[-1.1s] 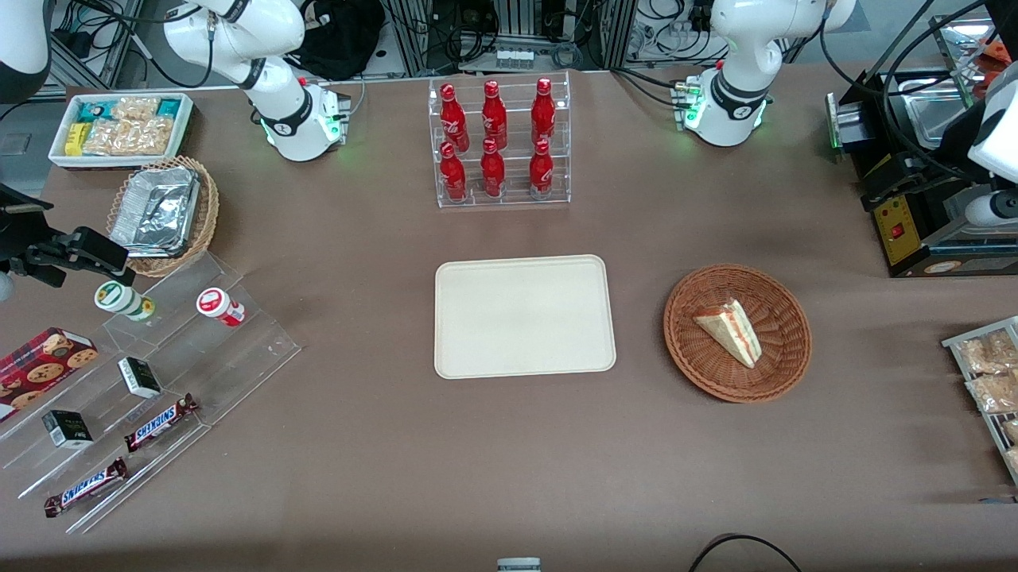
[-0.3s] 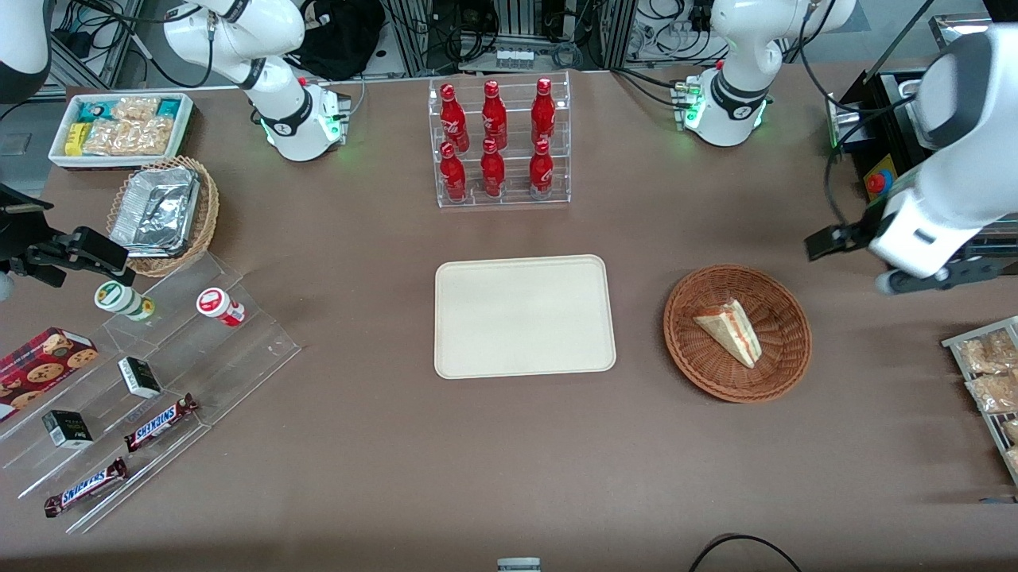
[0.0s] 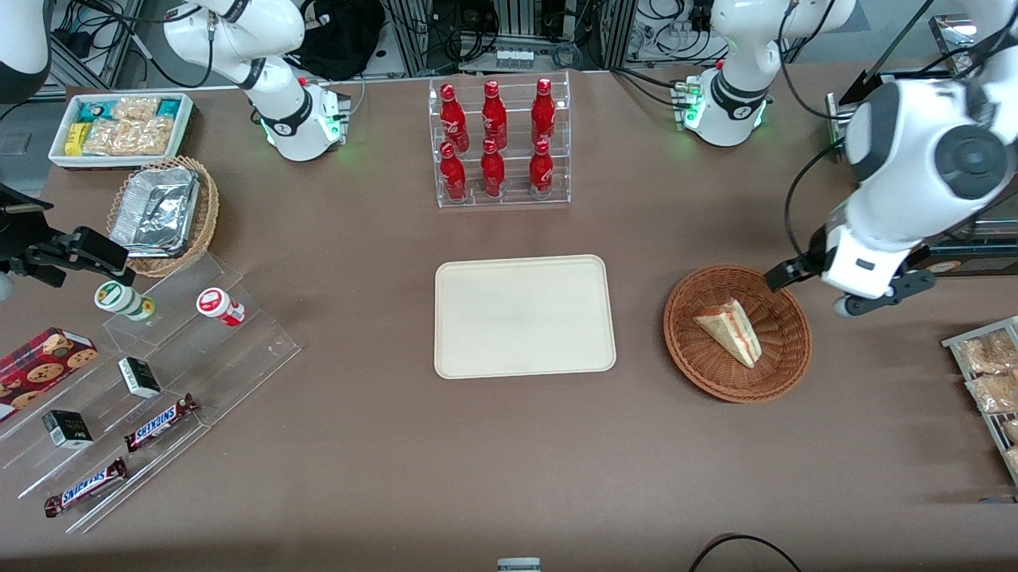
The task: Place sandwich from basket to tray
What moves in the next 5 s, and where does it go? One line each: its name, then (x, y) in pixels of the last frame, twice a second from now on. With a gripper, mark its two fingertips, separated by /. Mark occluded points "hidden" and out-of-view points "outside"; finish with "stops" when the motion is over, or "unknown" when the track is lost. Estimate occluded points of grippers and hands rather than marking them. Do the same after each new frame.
triangular sandwich: (732, 331) (732, 331) (732, 331) (732, 331) (735, 333) (699, 327) (632, 315) (571, 306) (534, 311) stops
gripper: (774, 286)/(822, 267) (744, 305)/(775, 275) (726, 321)/(752, 291) (712, 326)/(738, 298) (718, 322)/(730, 309) (736, 306)/(741, 301) (617, 276)/(624, 273) (556, 271)/(562, 269) (529, 282)/(535, 281) (522, 288)/(533, 287) (510, 294)/(551, 288)

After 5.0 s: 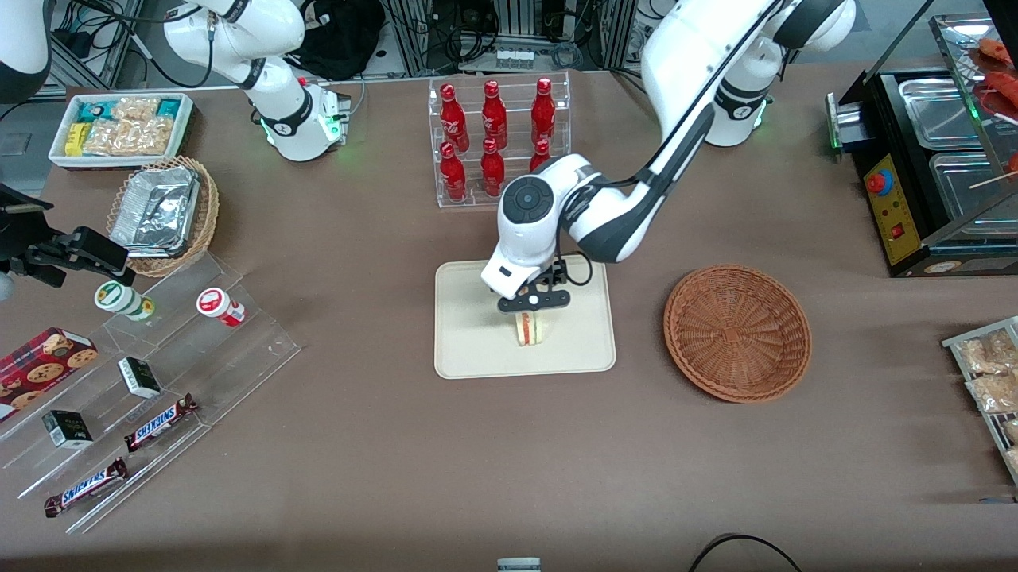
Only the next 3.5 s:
gripper: (509, 294)/(548, 289) (575, 286)/(624, 268) (722, 254)/(779, 233) (816, 206)/(881, 192) (839, 200)/(904, 186) (844, 208)/(912, 199) (859, 226)/(929, 216) (864, 207)/(933, 196)

